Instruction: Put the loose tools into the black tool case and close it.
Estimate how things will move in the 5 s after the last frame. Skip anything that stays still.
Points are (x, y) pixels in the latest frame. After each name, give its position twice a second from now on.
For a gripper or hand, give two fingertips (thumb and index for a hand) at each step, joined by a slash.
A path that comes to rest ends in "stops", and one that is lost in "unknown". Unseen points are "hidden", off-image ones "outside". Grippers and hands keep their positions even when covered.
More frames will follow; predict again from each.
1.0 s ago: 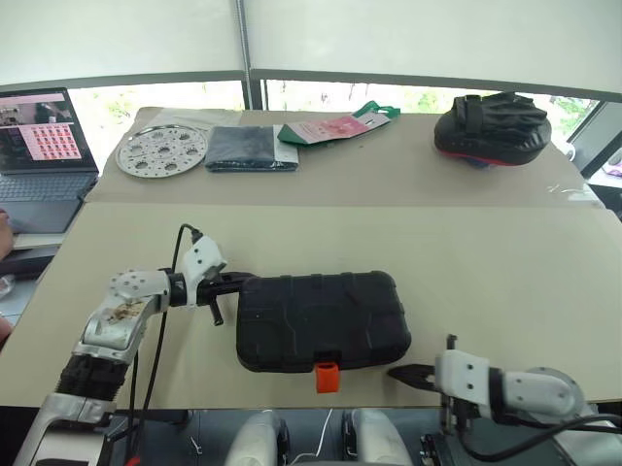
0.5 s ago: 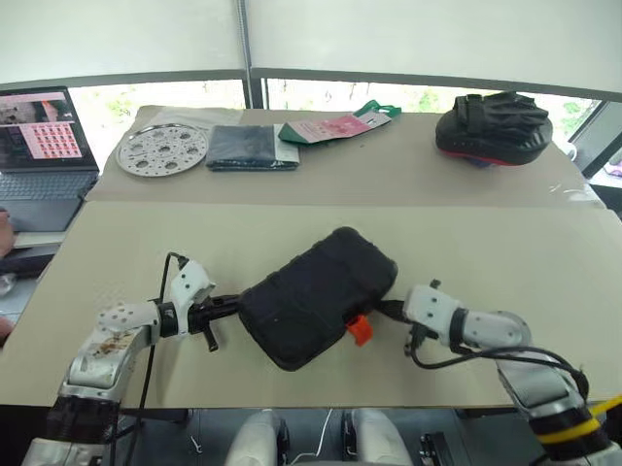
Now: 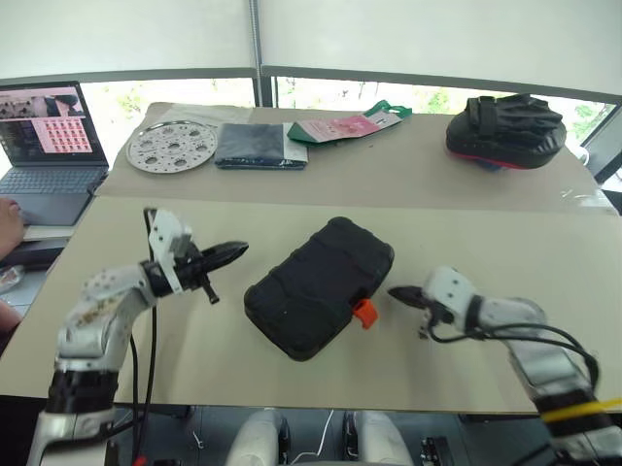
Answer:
black tool case with orange latch: (319, 288) (312, 289) (314, 289) (313, 289) (317, 289) (318, 289) (311, 289) (302, 286) (292, 285) stops
left gripper: (248, 244)/(248, 247) (317, 260)/(317, 263) (321, 264)/(321, 267) (319, 264)/(319, 267) (321, 268)/(321, 271) (322, 269)/(322, 272) (317, 270)/(317, 273) (315, 275)/(315, 278) (314, 278)/(314, 281) (311, 279)/(311, 282) (221, 279)/(239, 310)
right gripper: (388, 290)/(388, 292) (380, 328)/(380, 330) (364, 316)/(364, 319) (364, 313)/(364, 316) (376, 322)/(376, 325) (360, 314)/(360, 317) (353, 312)/(353, 315) (343, 307)/(343, 310) (335, 302)/(335, 305) (334, 304)/(334, 306) (394, 282)/(386, 317)
human hand: (5, 206)/(12, 199) (2, 215)/(5, 208) (3, 212)/(7, 205) (3, 214)/(7, 207) (5, 210)/(12, 204) (6, 210)/(14, 204) (4, 216)/(9, 211) (2, 224)/(6, 218) outside outside outside

